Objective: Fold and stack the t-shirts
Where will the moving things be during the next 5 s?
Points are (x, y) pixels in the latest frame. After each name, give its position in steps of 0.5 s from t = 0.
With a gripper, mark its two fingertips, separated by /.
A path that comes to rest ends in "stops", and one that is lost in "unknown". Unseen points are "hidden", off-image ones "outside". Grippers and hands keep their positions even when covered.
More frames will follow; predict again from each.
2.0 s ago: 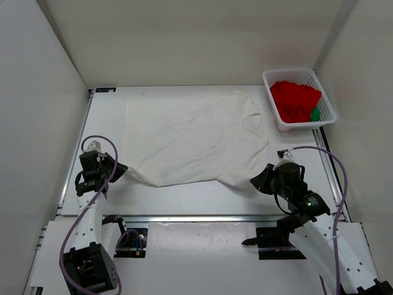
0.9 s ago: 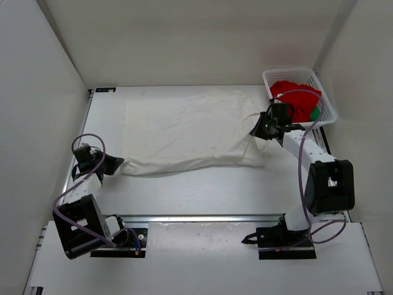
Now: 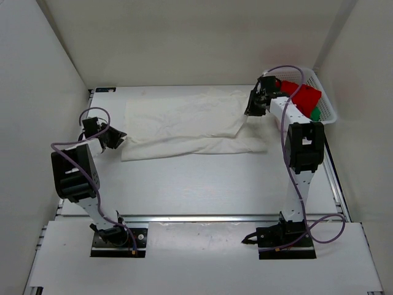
white t-shirt: (192, 125) (192, 125) (192, 125) (194, 127) (196, 138) (197, 147) stops
robot's left gripper: (122, 139)/(125, 134) (124, 162)/(127, 157) (131, 160)/(132, 157) (126, 148)/(126, 148) (124, 167)/(124, 167) (132, 163)/(138, 158) (153, 170)/(158, 167) (147, 166)/(152, 163) (137, 158)/(142, 154) (124, 157)/(129, 153) (122, 156)/(127, 152)
robot's right gripper: (246, 113)/(249, 114) (261, 138)/(263, 139) (261, 150)/(269, 155) (265, 148)/(266, 149) (271, 172)/(272, 173) (257, 160)/(263, 162) (234, 165)/(241, 166) (233, 159)/(235, 160) (222, 134)/(227, 135) (232, 176)/(236, 176) (232, 176)/(236, 176)

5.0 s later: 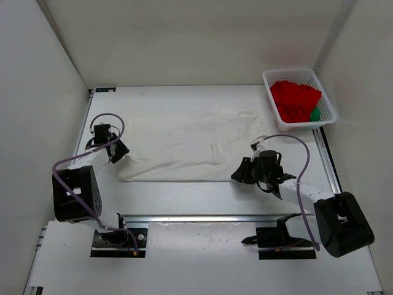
white t-shirt: (197, 147) (197, 147) (196, 146) (196, 147) (196, 147) (196, 156) (196, 156) (196, 156) (196, 156) (196, 156) (198, 153)
robot's left gripper: (121, 156)/(127, 152) (127, 154)/(127, 154) (121, 145)/(121, 145) (123, 145)/(127, 142) (163, 169)/(165, 168) (153, 170)/(158, 167) (149, 138)/(152, 135) (145, 134)/(148, 131) (137, 127)/(140, 125) (128, 119)/(134, 115) (127, 120)/(133, 116)
robot's right gripper: (232, 176)/(236, 176) (236, 171)/(241, 171) (237, 169)/(242, 170) (239, 169)/(244, 170) (241, 173)/(242, 173) (245, 172)/(248, 173) (224, 110)/(229, 111) (219, 110)/(225, 109) (218, 114)/(222, 113) (224, 111)/(225, 111) (236, 91)/(237, 90)

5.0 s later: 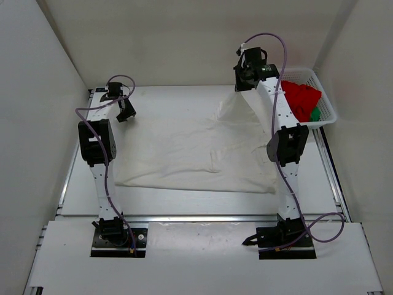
white t-shirt: (198, 152) (198, 153) (198, 154) (197, 160) (197, 165) (198, 167) stops
robot's left gripper: (127, 120)/(133, 116) (130, 117)/(130, 117) (129, 121)/(129, 121) (120, 124)/(120, 124) (120, 132)/(120, 132) (116, 146)/(120, 141) (142, 149)/(145, 146) (144, 152)/(146, 149) (145, 150)/(148, 147) stops
robot's right gripper: (236, 91)/(237, 90) (236, 98)/(238, 98) (252, 105)/(254, 105) (260, 138)/(262, 138) (262, 160)/(264, 160) (260, 174)/(268, 177) (235, 152)/(241, 152) (231, 152)/(237, 152) (231, 157)/(236, 157) (235, 158)/(236, 158) (229, 166)/(230, 166)

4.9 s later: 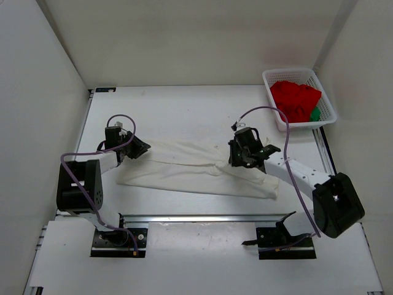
white t-shirt: (198, 168) (198, 168) (198, 168) (198, 168) (196, 167) (196, 167) (196, 167) (196, 167) (196, 167) (196, 167) (192, 157)
robot's left gripper: (147, 149)/(149, 146) (148, 147)/(150, 144) (188, 142)/(192, 140) (180, 148)/(183, 146) (167, 151)/(169, 148) (167, 148)/(170, 145) (208, 181)/(213, 181) (215, 182)/(221, 181) (219, 182)/(219, 182) (211, 188)/(219, 186) (199, 175)/(201, 174)
robot's right gripper: (230, 161)/(231, 161) (224, 183)/(228, 182) (264, 154)/(268, 156) (263, 150)/(265, 151) (266, 154)/(267, 154) (266, 152)/(271, 155) (255, 170)/(258, 171) (253, 176)/(256, 177) (254, 177)/(257, 179) (257, 178)/(260, 180) (240, 171)/(241, 171)

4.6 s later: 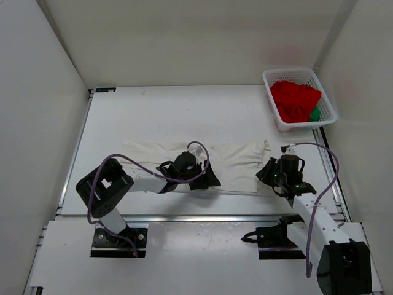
white t-shirt: (196, 167) (190, 154) (185, 140) (184, 136) (184, 136) (193, 140) (216, 150) (216, 150) (216, 150) (218, 154) (221, 143)
robot's left gripper: (209, 186)/(220, 184) (194, 173)/(195, 173) (175, 169)/(176, 169) (164, 176)/(166, 176) (155, 175)/(157, 174) (155, 177)/(163, 174) (169, 181)/(174, 181) (173, 196)/(182, 197) (182, 201)/(182, 201) (176, 199)/(176, 199) (196, 149)/(196, 149)
robot's right gripper: (257, 174)/(260, 175) (235, 169)/(236, 169) (209, 111)/(210, 111) (200, 131)/(203, 130) (176, 168)/(183, 168) (178, 165)/(180, 165) (234, 171)/(240, 173) (231, 207)/(238, 208) (229, 210)/(230, 210) (225, 215)/(226, 215) (245, 164)/(246, 164)

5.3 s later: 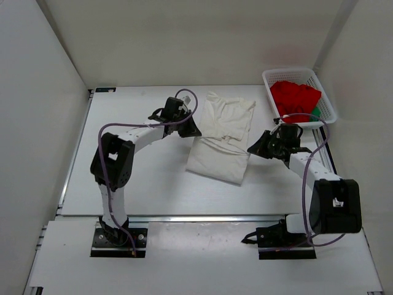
white t-shirt: (223, 138) (223, 137) (223, 136) (217, 143) (212, 149) (212, 150) (208, 160) (208, 153) (209, 142) (209, 139) (204, 146)
robot's left gripper: (201, 134)/(201, 134) (195, 133)/(202, 131) (201, 147)/(203, 146) (191, 180)/(193, 179) (179, 181)/(185, 180) (183, 187)/(185, 186) (178, 196)/(178, 196) (182, 142)/(182, 142) (180, 121)/(183, 119) (190, 124)/(193, 122) (186, 166)/(189, 165)
robot's right gripper: (248, 150)/(250, 150) (249, 141)/(251, 142) (245, 144)/(247, 145) (233, 178)/(234, 179) (235, 182)/(239, 183) (234, 190)/(236, 190) (231, 198)/(232, 198) (241, 151)/(242, 151) (234, 118)/(236, 119) (228, 136)/(229, 137) (226, 168)/(227, 168)

